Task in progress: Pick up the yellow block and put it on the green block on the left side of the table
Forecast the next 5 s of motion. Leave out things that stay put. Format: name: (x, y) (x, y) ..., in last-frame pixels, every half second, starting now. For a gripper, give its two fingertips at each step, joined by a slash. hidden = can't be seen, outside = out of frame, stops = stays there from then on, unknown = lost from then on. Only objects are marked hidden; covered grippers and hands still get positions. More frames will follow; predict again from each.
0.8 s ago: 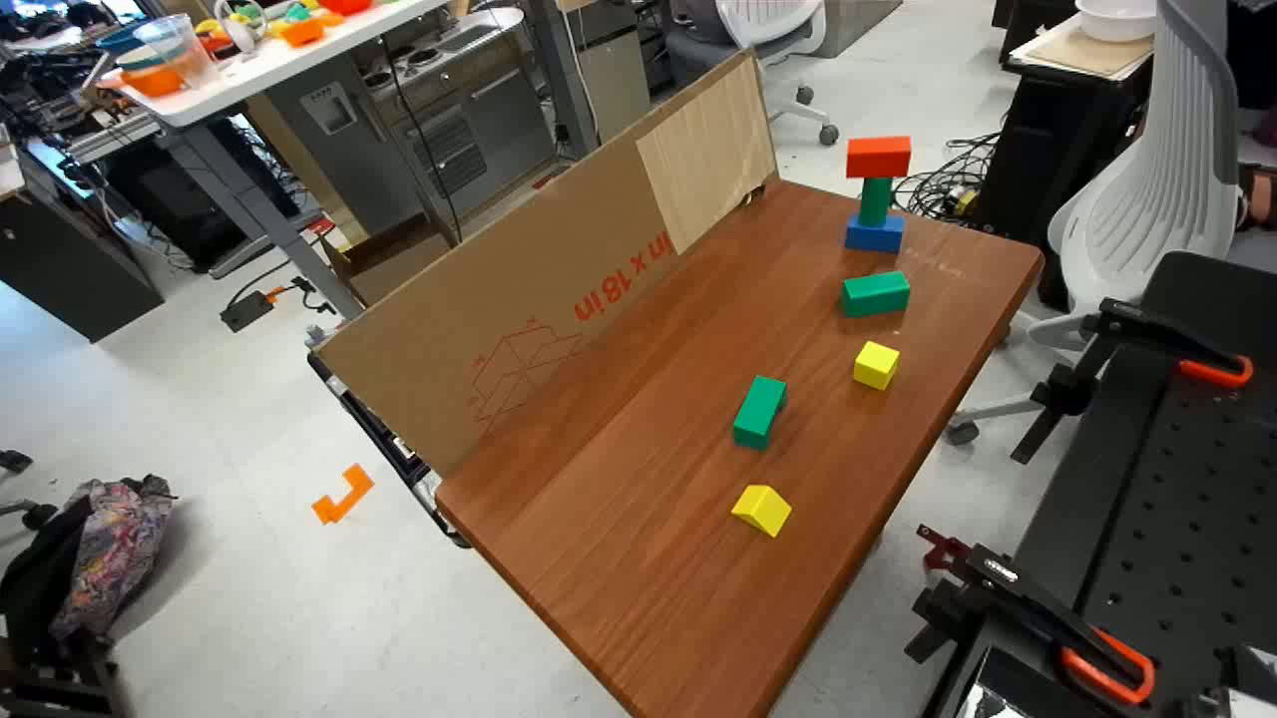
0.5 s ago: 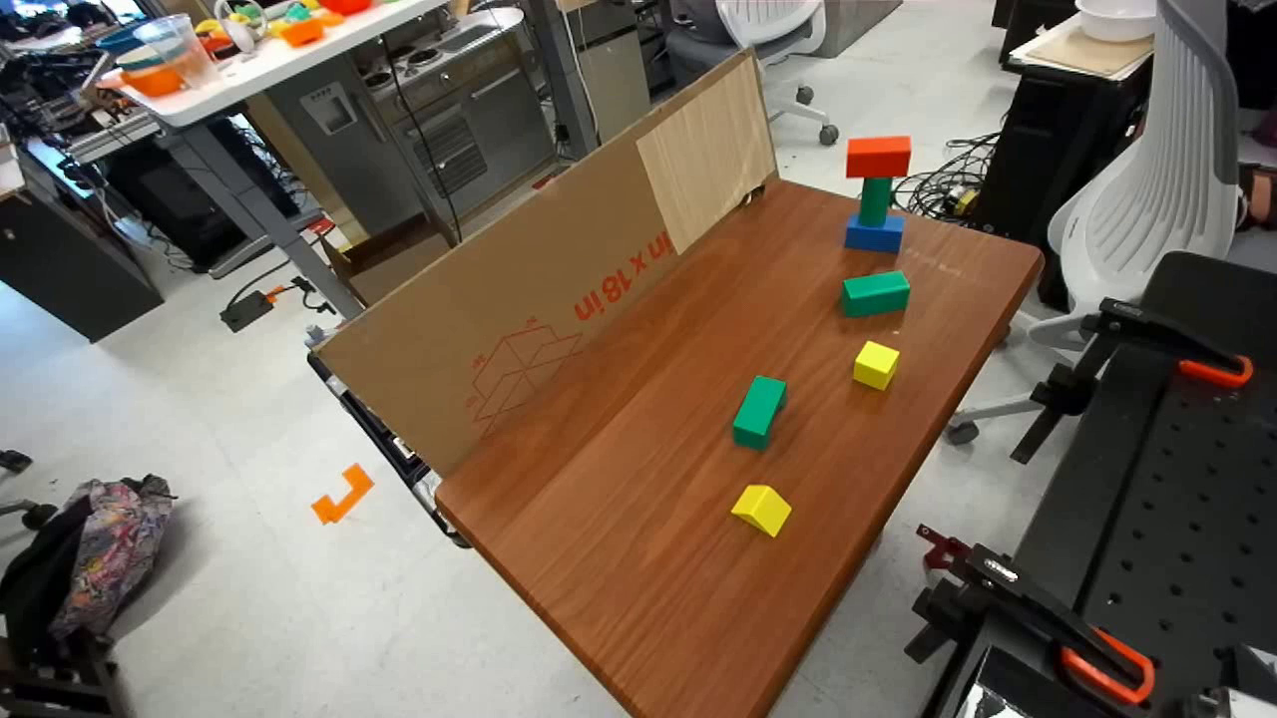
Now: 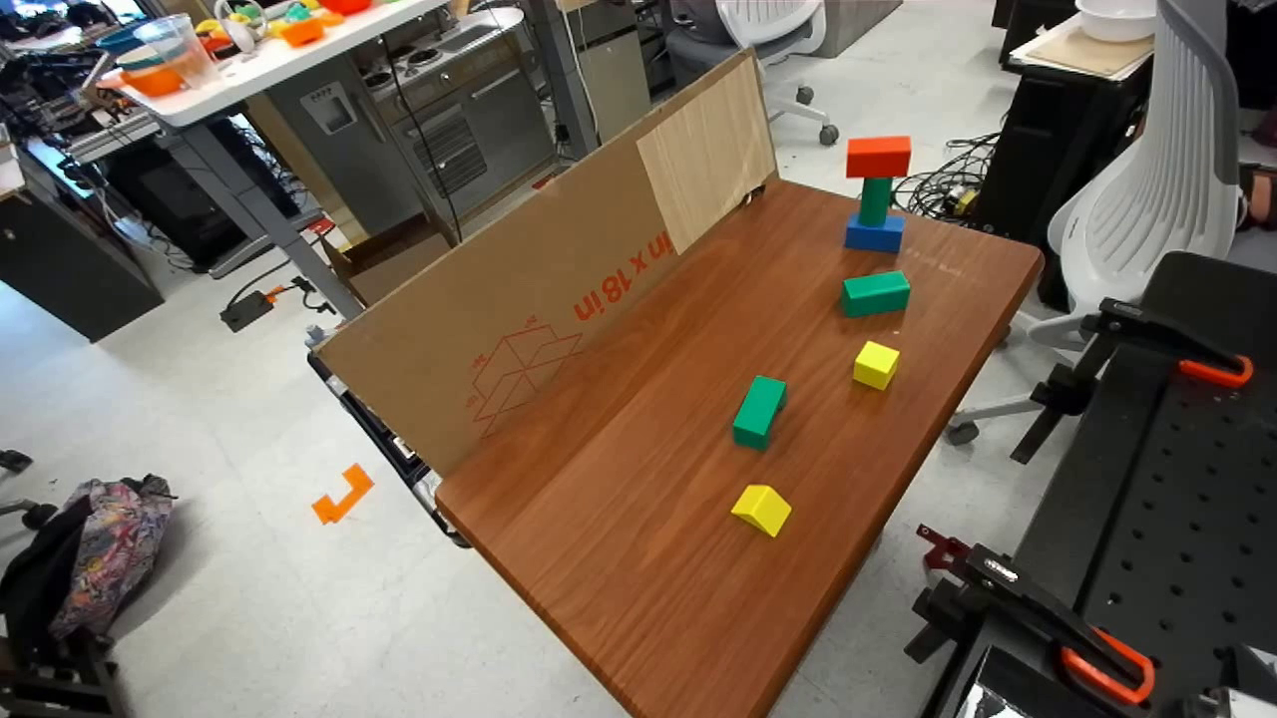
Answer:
yellow cube block: (876, 365) (876, 365) (876, 365) (876, 365) (876, 365) (876, 365) (876, 365) (876, 365) (869, 372) (870, 342) (883, 200)
gripper: outside outside (1125, 157)/(1046, 212) (1031, 244)/(960, 307) (989, 272)/(925, 338) (951, 298)/(891, 362) (922, 321)/(866, 386) (905, 338)/(853, 404) (884, 367)/(852, 409) (882, 357)/(862, 379) (880, 194)/(847, 209)

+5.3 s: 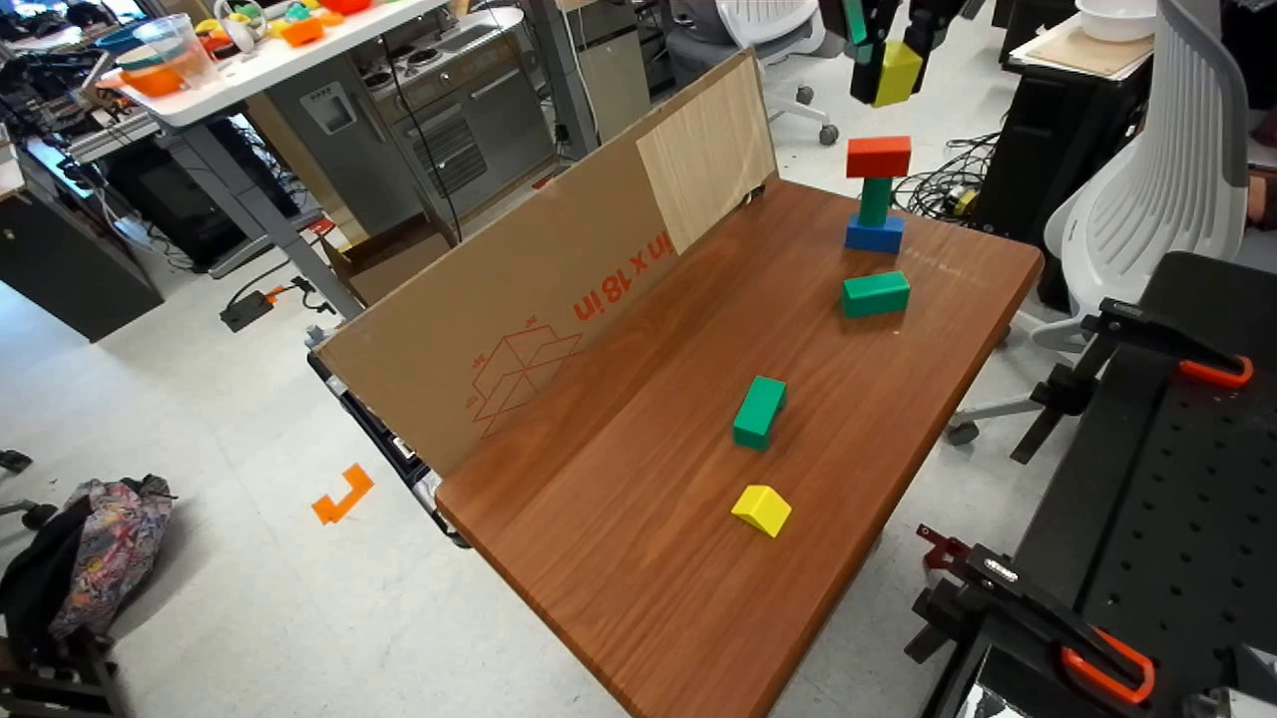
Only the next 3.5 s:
yellow cube block: (894, 74) (913, 108) (908, 187) (901, 213) (894, 238) (887, 261) stops
gripper: (906, 89)/(868, 98) (934, 124)/(895, 130) (927, 198)/(891, 205) (914, 234)/(880, 240) (912, 260)/(880, 267) (907, 270)/(875, 278) (908, 267)/(857, 279) (923, 233)/(834, 258)

